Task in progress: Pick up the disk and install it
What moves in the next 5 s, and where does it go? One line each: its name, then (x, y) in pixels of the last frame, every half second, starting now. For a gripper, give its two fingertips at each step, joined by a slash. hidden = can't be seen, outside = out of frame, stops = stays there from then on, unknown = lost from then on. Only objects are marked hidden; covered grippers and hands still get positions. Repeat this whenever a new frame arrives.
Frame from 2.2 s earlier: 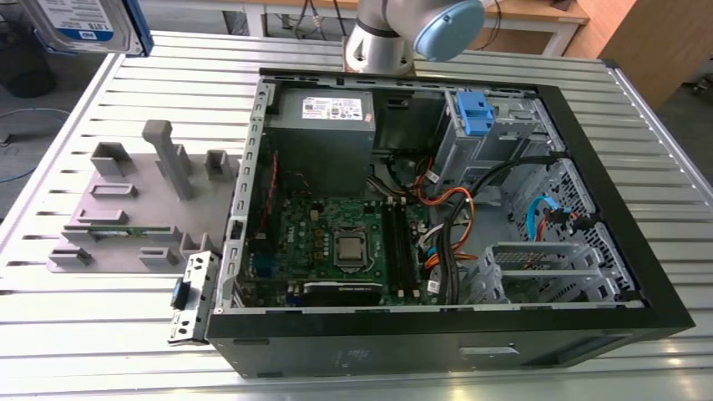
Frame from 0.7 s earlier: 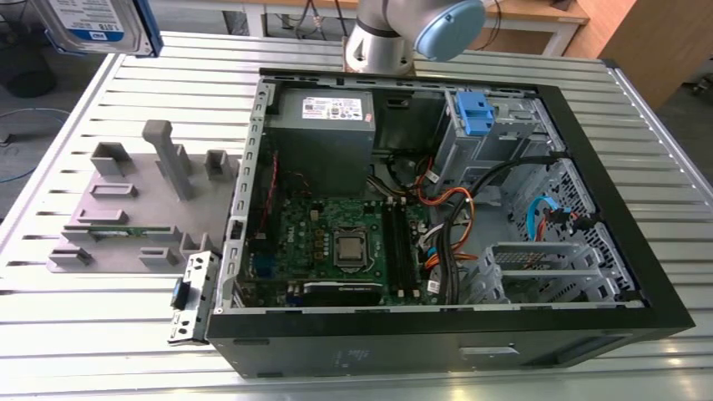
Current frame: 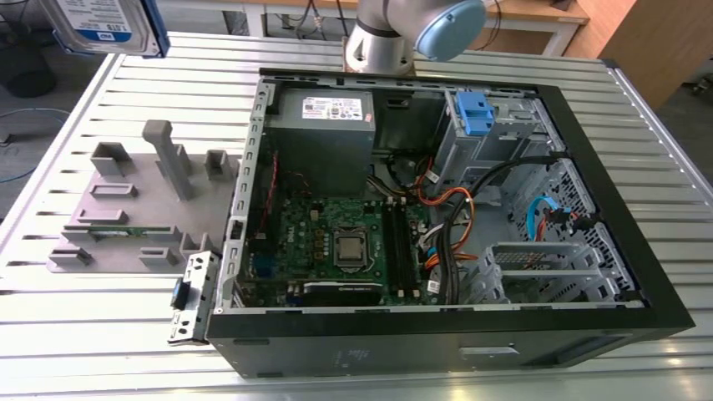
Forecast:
hard disk in blue caddy: (101, 8) (105, 8) (107, 8) (109, 8) (113, 8) (118, 8) (124, 8) (129, 9) (135, 9) (141, 9) (145, 9)

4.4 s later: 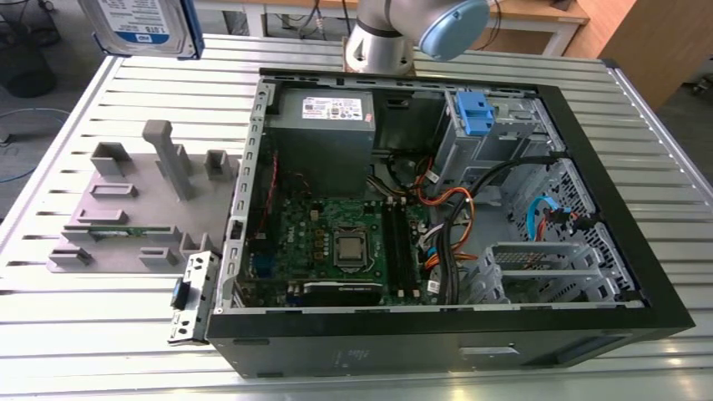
hard disk in blue caddy: (140, 9) (144, 9) (148, 9) (152, 9) (153, 9) (153, 9) (155, 9) (158, 10) (167, 10) (177, 11) (186, 11)

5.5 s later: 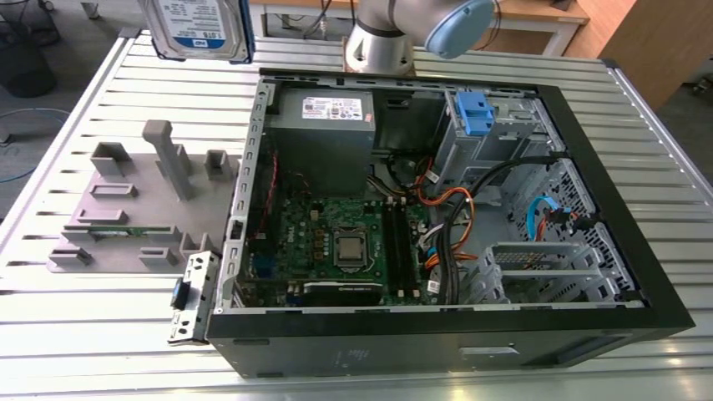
hard disk in blue caddy: (195, 11) (207, 12) (220, 12) (233, 12) (246, 13) (258, 14) (270, 14) (281, 14) (290, 16) (298, 16) (308, 16)

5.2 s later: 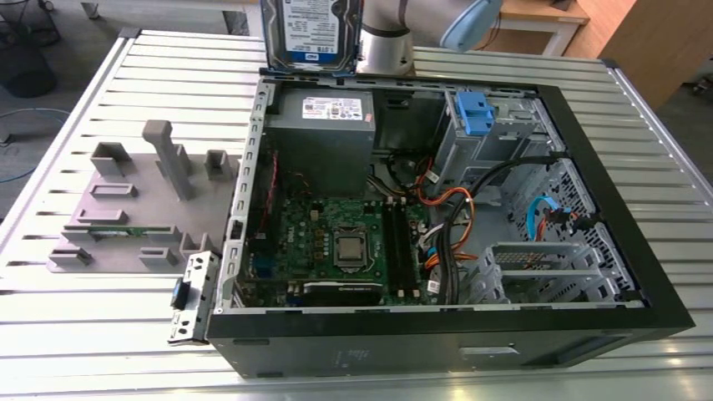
hard disk in blue caddy: (312, 17) (320, 17) (329, 17) (337, 18) (345, 18) (353, 18) (360, 19) (367, 19) (371, 19) stops

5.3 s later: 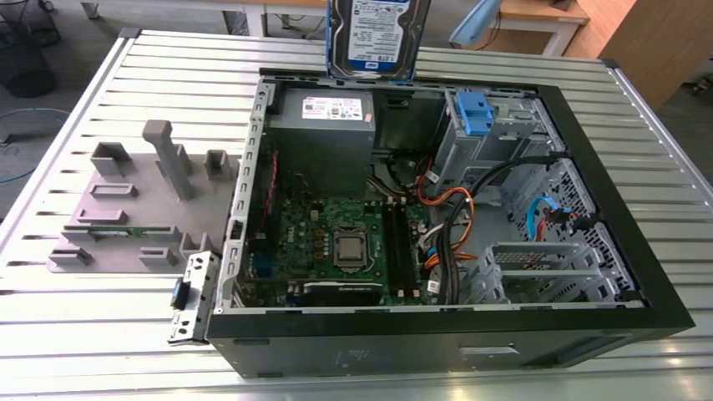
hard disk in blue caddy: (377, 21) (377, 24) (378, 28) (379, 32) (380, 37) (381, 43) (383, 49) (384, 52) stops
gripper: outside outside outside outside outside/(386, 3) outside/(387, 9) (387, 0)/(388, 16) (387, 4)/(389, 20) stops

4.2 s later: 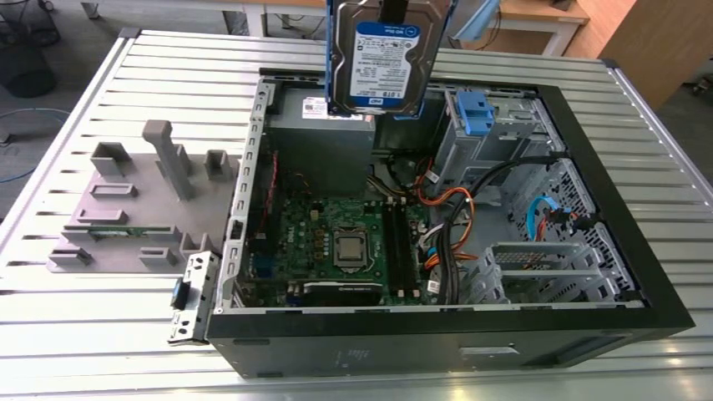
hard disk in blue caddy: (384, 52) (384, 54) (385, 57) (385, 61) (386, 64) (386, 67) (387, 70) (388, 74) (388, 74) (389, 76) (390, 81)
gripper: (387, 4)/(389, 20) (388, 6)/(389, 21) (388, 9)/(390, 25) (389, 12)/(391, 29) (390, 16)/(392, 33) (390, 20)/(392, 37) (391, 24)/(393, 42) (391, 25)/(393, 43) (392, 26)/(394, 44) (392, 28)/(394, 46) (393, 32)/(395, 50)

